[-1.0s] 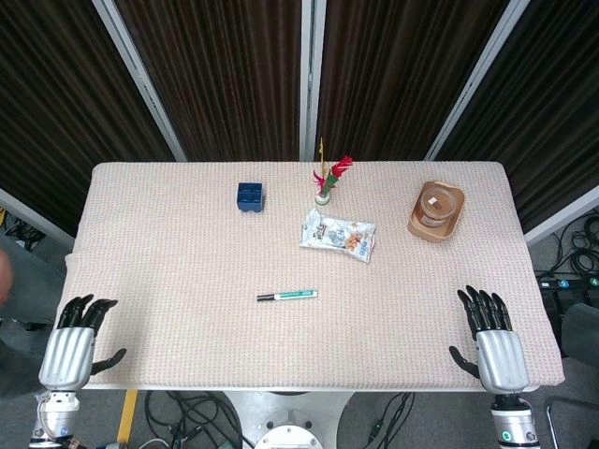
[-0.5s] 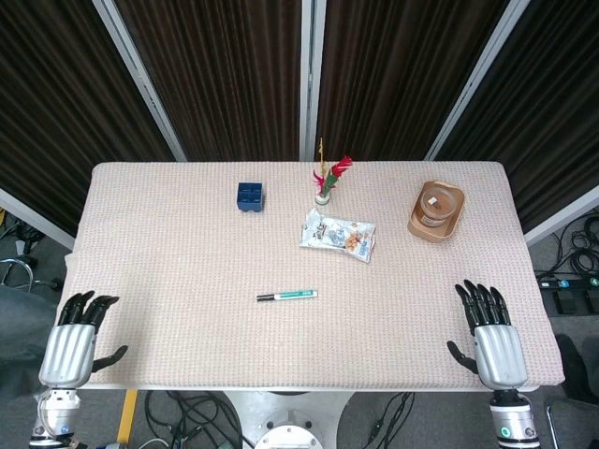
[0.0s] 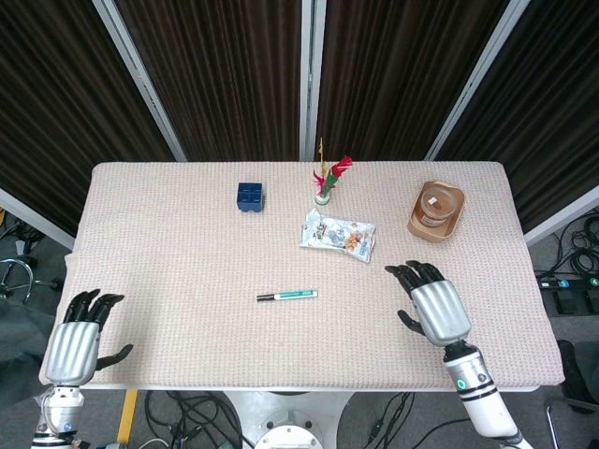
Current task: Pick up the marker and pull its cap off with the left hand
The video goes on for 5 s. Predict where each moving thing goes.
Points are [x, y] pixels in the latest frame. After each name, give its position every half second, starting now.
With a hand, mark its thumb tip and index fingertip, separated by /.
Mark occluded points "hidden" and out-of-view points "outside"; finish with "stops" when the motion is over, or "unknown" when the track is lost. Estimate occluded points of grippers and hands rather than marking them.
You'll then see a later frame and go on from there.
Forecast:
green and white marker: [292, 295] [292, 295] [292, 295] [292, 295] [292, 295] [291, 295] [291, 297] [292, 297] [294, 293] [296, 283] [293, 269]
black marker cap: [266, 297] [266, 297] [266, 297] [266, 297] [266, 297] [265, 297] [264, 299] [266, 300] [268, 294] [268, 283] [265, 269]
left robot hand: [131, 346]/[123, 297] [130, 348]/[121, 298] [129, 348]/[120, 298] [126, 348]/[117, 298] [123, 348]/[115, 298] [122, 349]/[114, 300] [122, 350]/[114, 302] [123, 350]/[115, 302] [126, 347]/[118, 298] [137, 328]/[131, 281] [182, 294]/[181, 257]
right robot hand: [399, 311]/[386, 268] [338, 296]/[326, 276] [315, 296]/[309, 281] [307, 298]/[300, 281] [302, 299]/[295, 283] [300, 299]/[294, 285] [299, 300]/[294, 288] [300, 300]/[296, 289] [304, 296]/[299, 285] [307, 286]/[303, 276] [306, 273]/[300, 263]

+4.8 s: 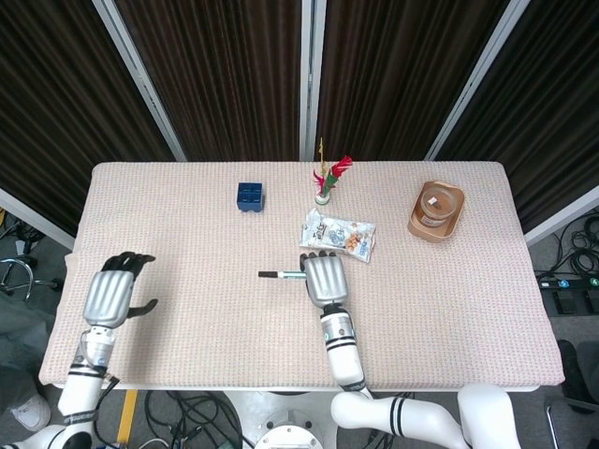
green and white marker: [296, 275] [290, 261] [287, 262] stops
black marker cap: [268, 274] [260, 261] [257, 263] [255, 265] stops
left robot hand: [156, 300]/[154, 258] [219, 285]/[220, 255] [238, 276]/[239, 251] [242, 273]/[243, 253] [244, 271]/[244, 256] [243, 270]/[243, 259] [242, 270]/[242, 260] [242, 271]/[241, 258] [246, 273]/[243, 258] [248, 273]/[246, 260] [247, 269]/[246, 262]
right robot hand: [309, 278]/[303, 269] [301, 265]/[296, 255] [297, 266]/[292, 256] [294, 267]/[290, 258] stops

